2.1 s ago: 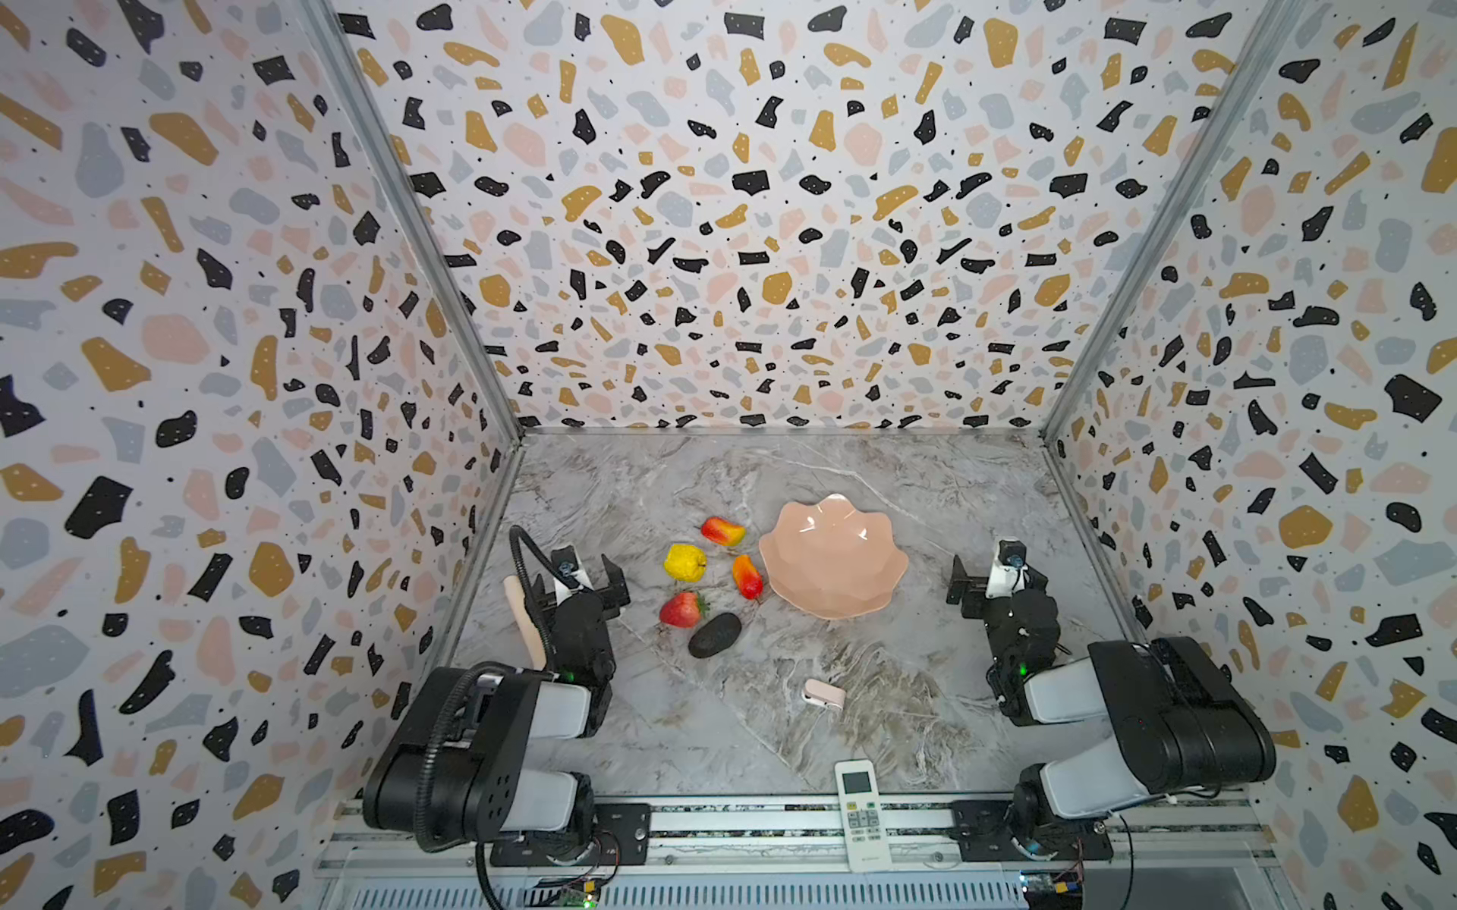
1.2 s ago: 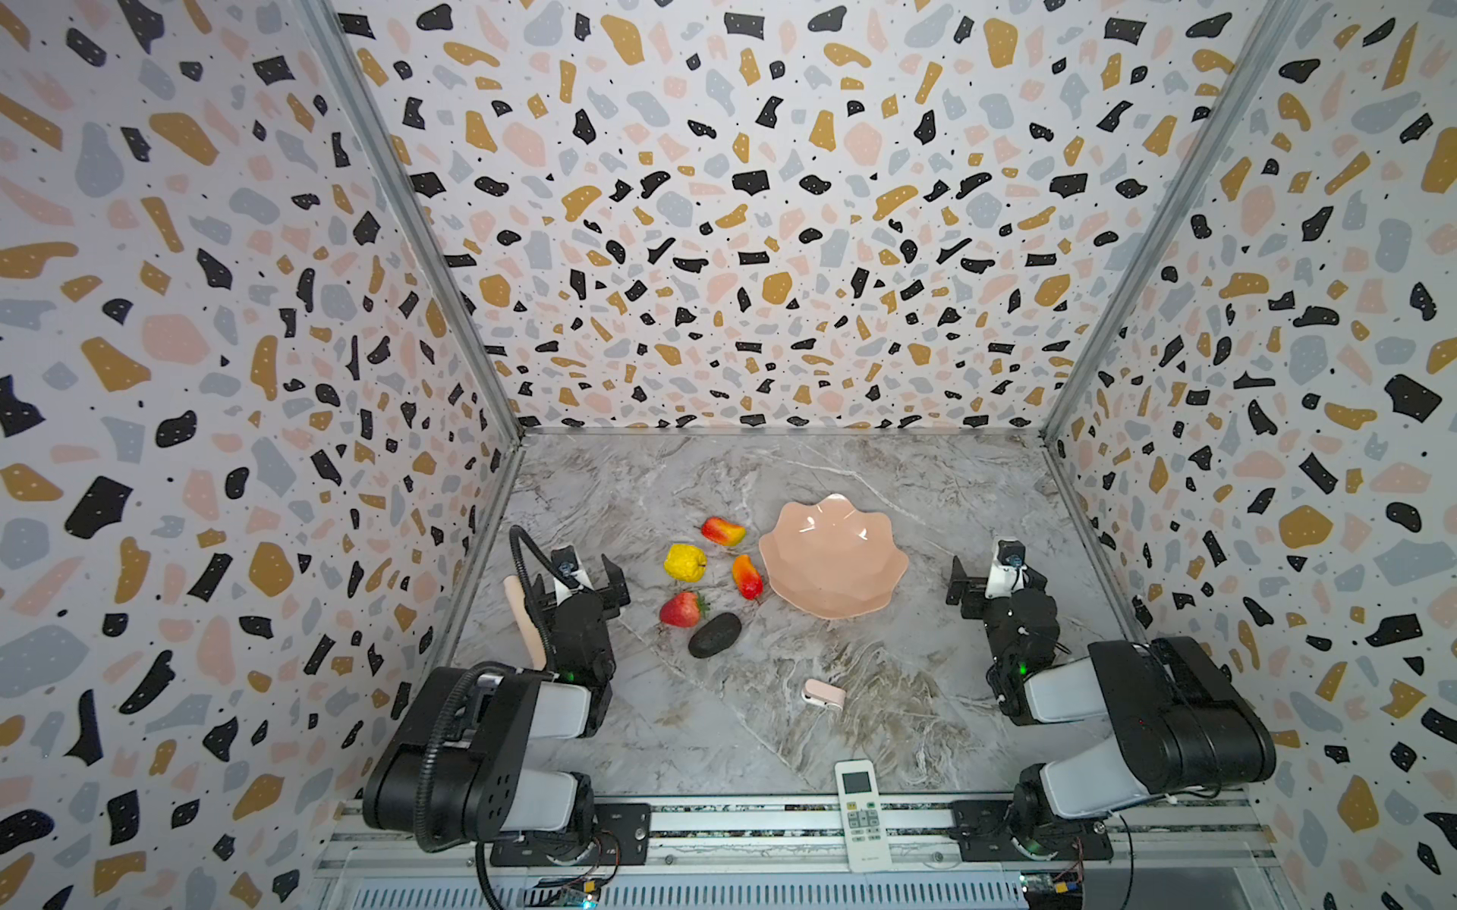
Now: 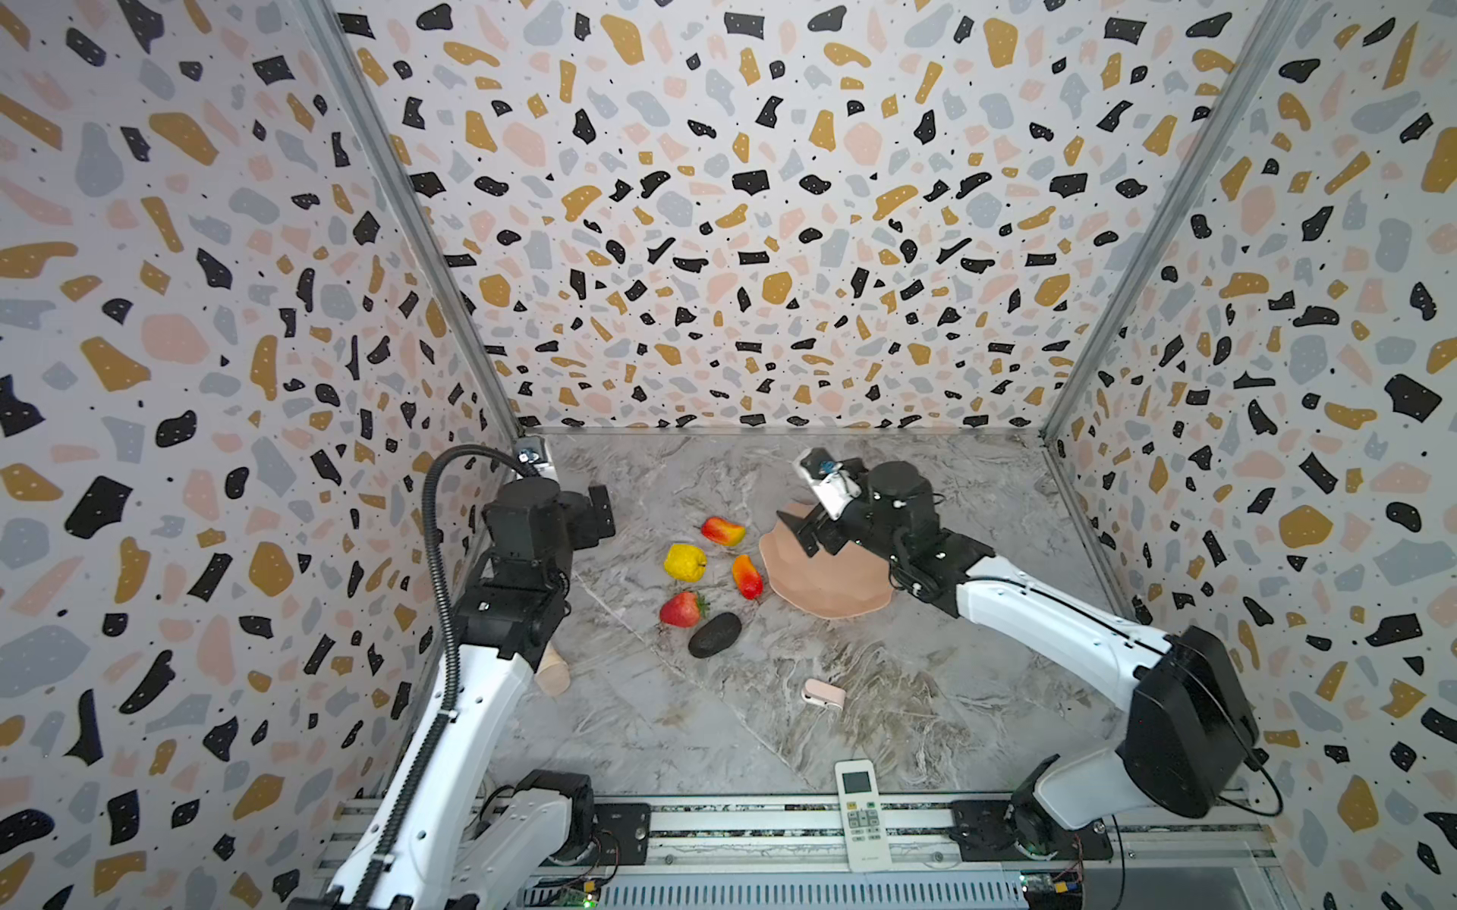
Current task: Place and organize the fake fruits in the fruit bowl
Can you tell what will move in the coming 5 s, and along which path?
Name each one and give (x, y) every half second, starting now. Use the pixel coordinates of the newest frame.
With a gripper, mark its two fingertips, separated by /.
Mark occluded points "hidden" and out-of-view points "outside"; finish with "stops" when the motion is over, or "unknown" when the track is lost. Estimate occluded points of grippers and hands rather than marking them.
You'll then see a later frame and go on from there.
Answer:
dark avocado: (715, 635) (715, 635) (715, 635) (718, 629) (766, 583) (833, 546) hidden hidden hidden (833, 560) (833, 560)
left gripper: (521, 496)/(601, 487) (569, 535)/(635, 532) stops
right gripper: (781, 519)/(833, 469) (728, 667)/(738, 605) (712, 660)/(723, 614) (714, 644)/(722, 612) (760, 596)/(774, 567) (823, 559)/(845, 533) (807, 572)/(831, 539) (778, 569)/(808, 528) (702, 609)/(722, 560) (687, 635)/(702, 588) (683, 635)/(696, 595)

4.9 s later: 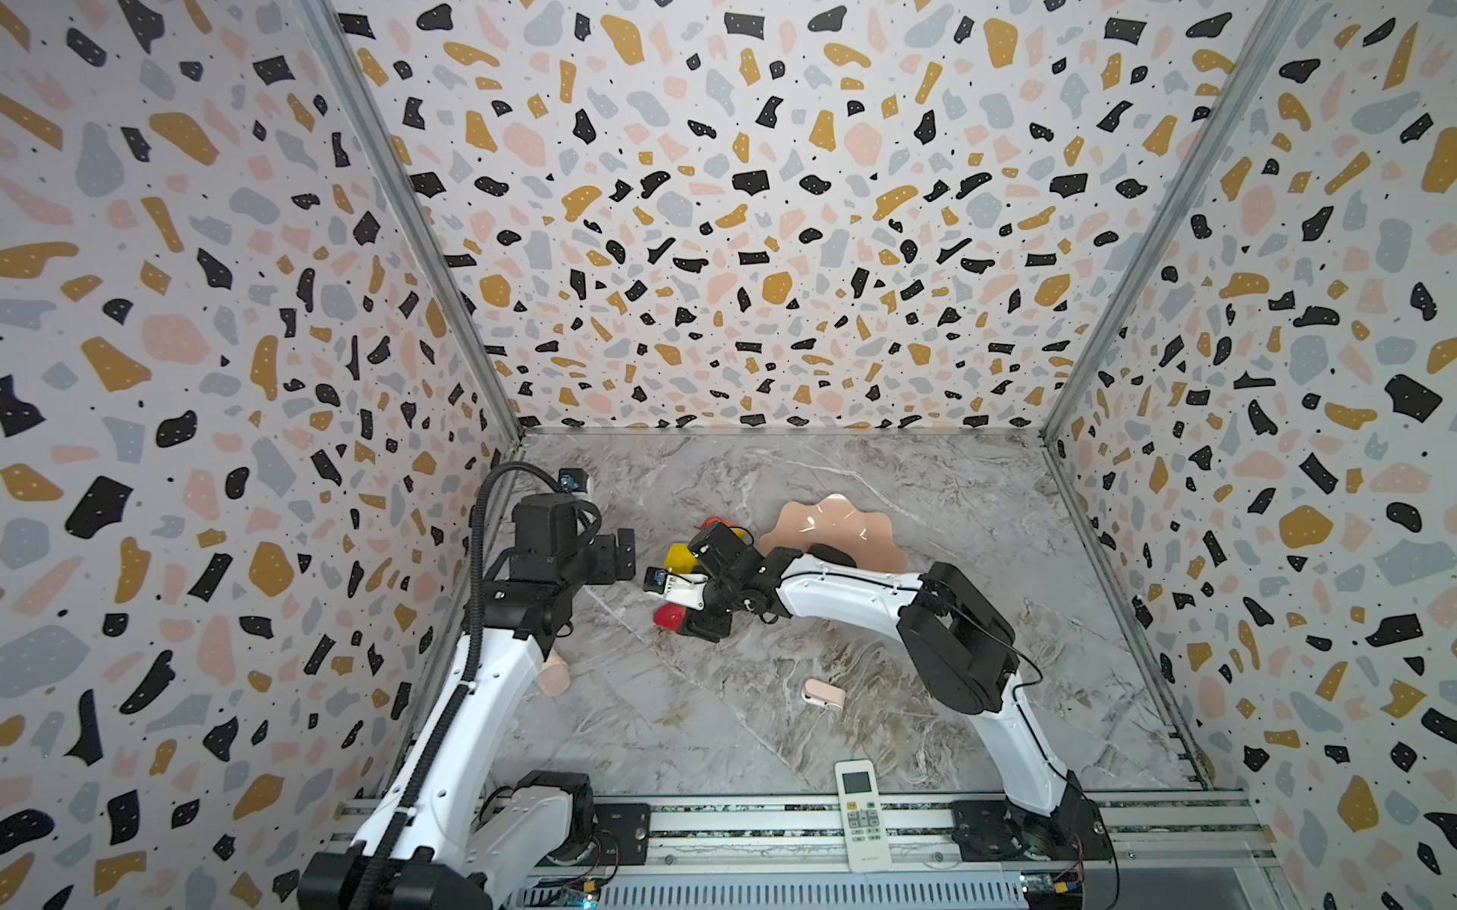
red strawberry: (676, 614) (672, 619) (683, 606) (765, 528) (801, 566) (809, 573) stops
yellow lemon: (685, 562) (685, 562) (685, 562) (685, 562) (685, 562) (685, 562) (685, 562) (685, 562) (685, 562) (683, 562) (728, 511)
right gripper: (683, 635)/(697, 594) (681, 635)/(692, 601) (692, 623)/(704, 589) (769, 548)/(785, 519) (798, 582)/(816, 555) (773, 576)/(795, 542) (731, 559)/(758, 514) (690, 576)/(713, 532) (678, 581)/(697, 542) (678, 580)/(692, 546) (723, 529)/(741, 497)

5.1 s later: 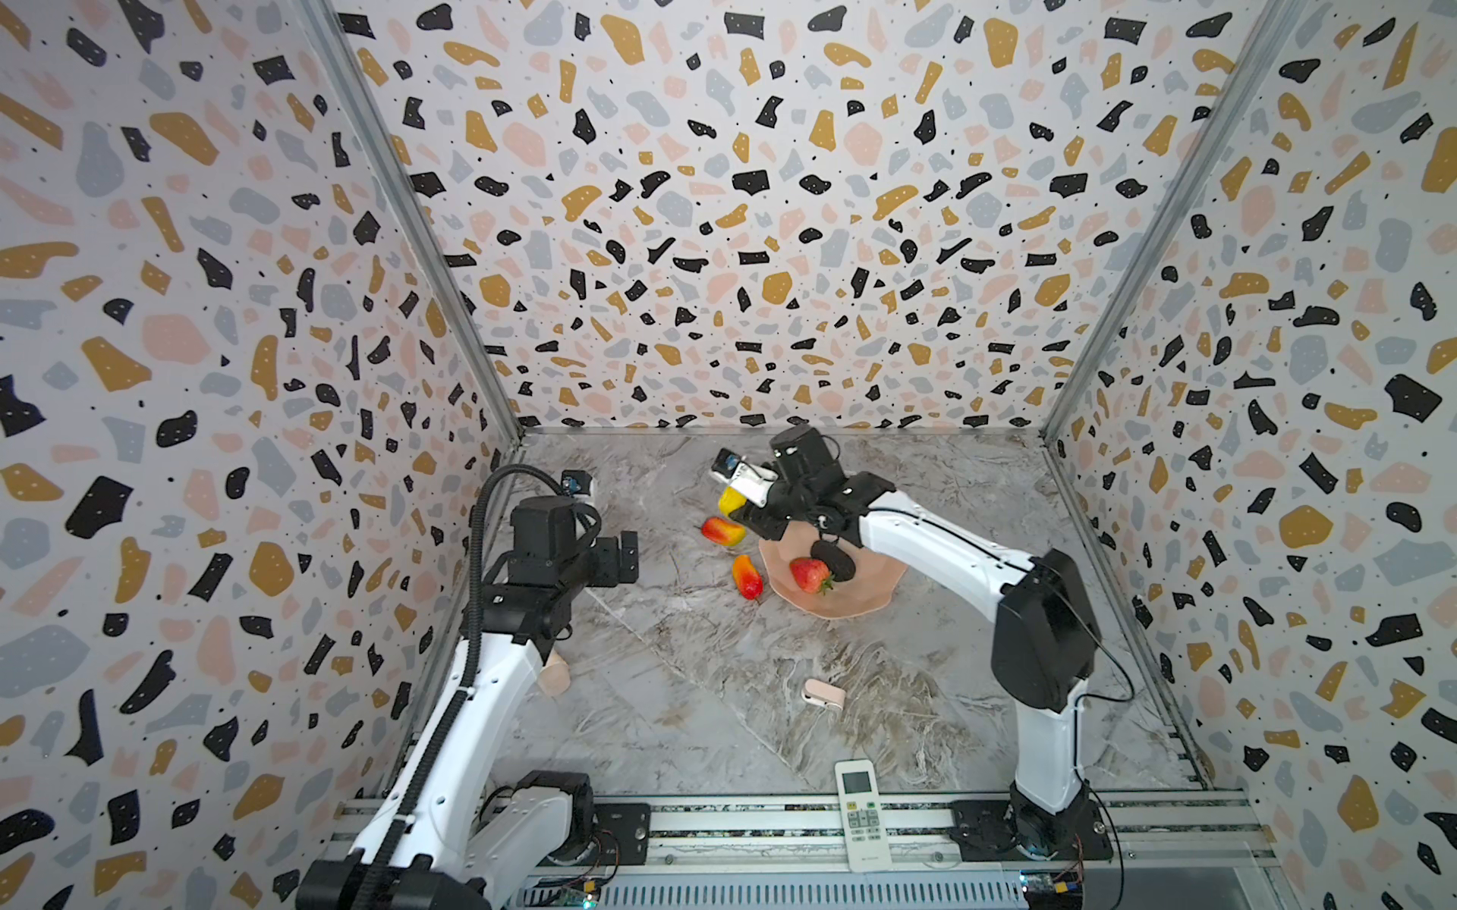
yellow lemon: (738, 500) (812, 513) (809, 538) stops
red-orange mango: (722, 530) (722, 530) (722, 530) (722, 530) (722, 530) (722, 530) (721, 530) (734, 517) (801, 464) hidden (874, 553)
right gripper: (733, 519)/(751, 487) (803, 527)/(826, 500) (793, 544)/(823, 521) (770, 545)/(810, 515) (708, 541)/(741, 502) (706, 541)/(735, 507) (708, 546)/(730, 515) (726, 531)/(747, 504) (812, 491)/(837, 468) (862, 529)/(894, 518) (859, 553)/(891, 541)

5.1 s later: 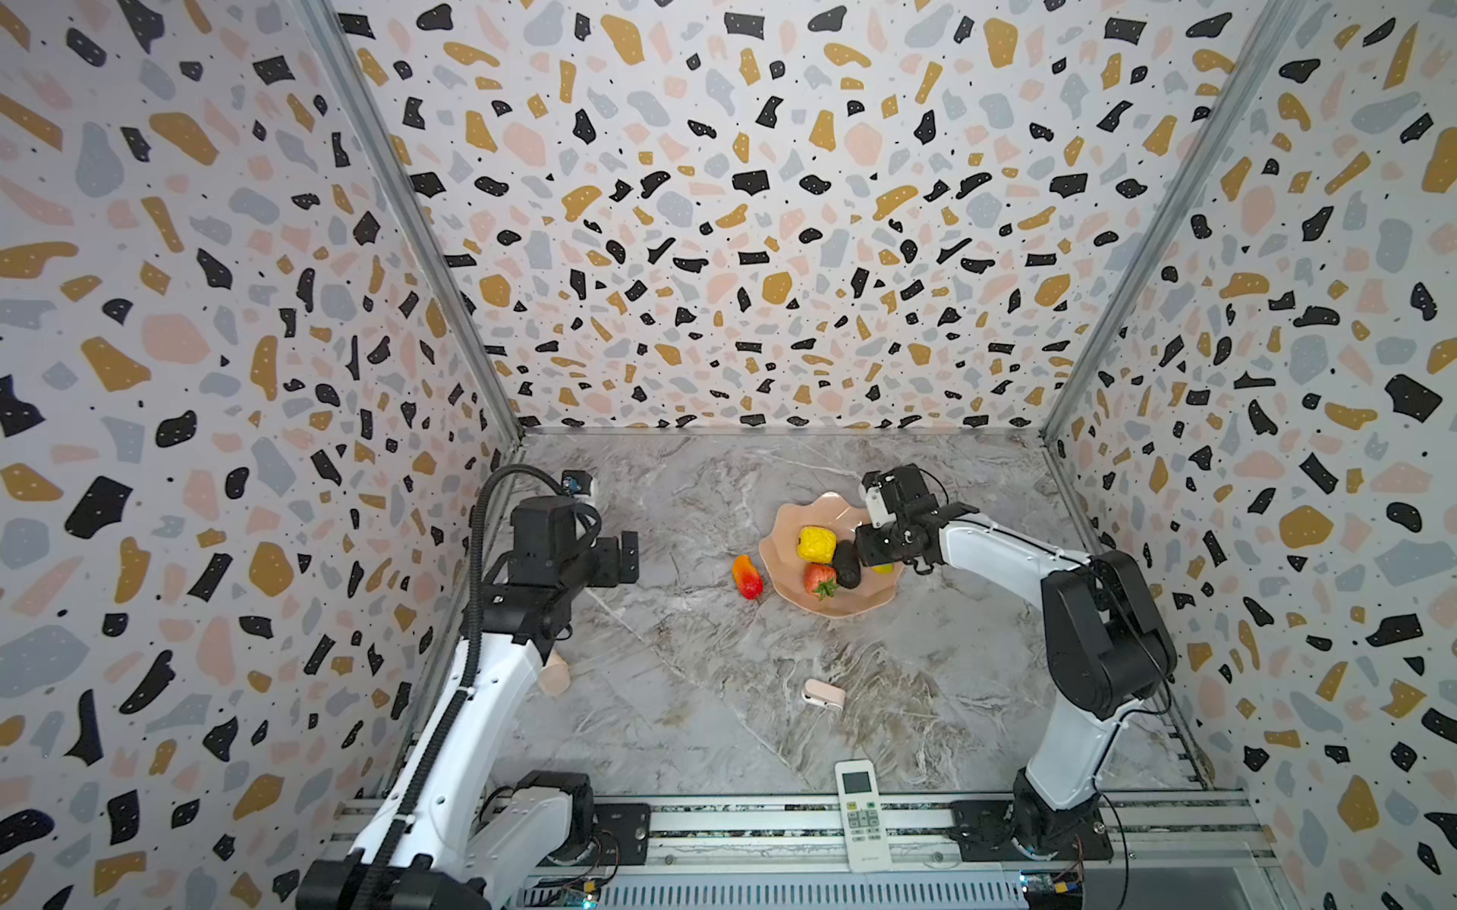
right gripper: (858, 557)/(890, 546) (833, 549)/(881, 533) (757, 560)/(810, 536) (708, 577)/(760, 552) (713, 580)/(763, 558) (719, 585)/(761, 564) (725, 591)/(760, 570) (728, 596)/(760, 575) (726, 584)/(755, 566) (779, 541)/(808, 524) (788, 559)/(817, 543)

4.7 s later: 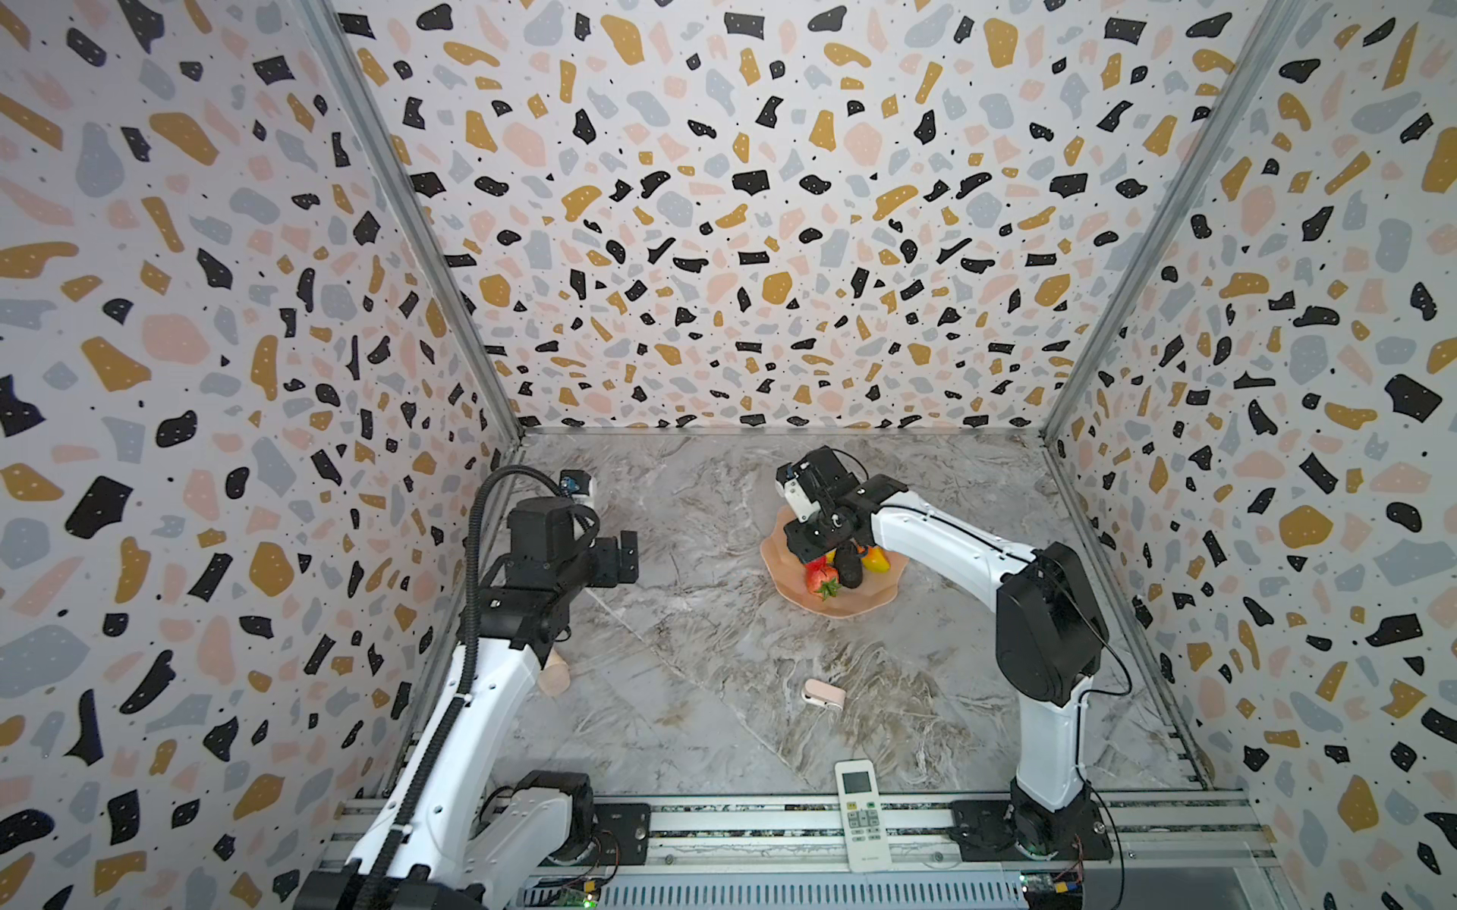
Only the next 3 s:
left gripper: (562, 535)/(631, 532) (562, 535)/(631, 532) (562, 535)/(631, 532) (559, 526)/(629, 519) (553, 540)/(622, 528) (545, 567)/(611, 552) (546, 573)/(612, 557)
right gripper: (792, 553)/(822, 537) (785, 561)/(815, 545) (774, 563)/(817, 542) (888, 527)/(952, 522) (957, 532)/(1030, 539) (963, 551)/(1033, 561) (956, 557)/(1027, 566)

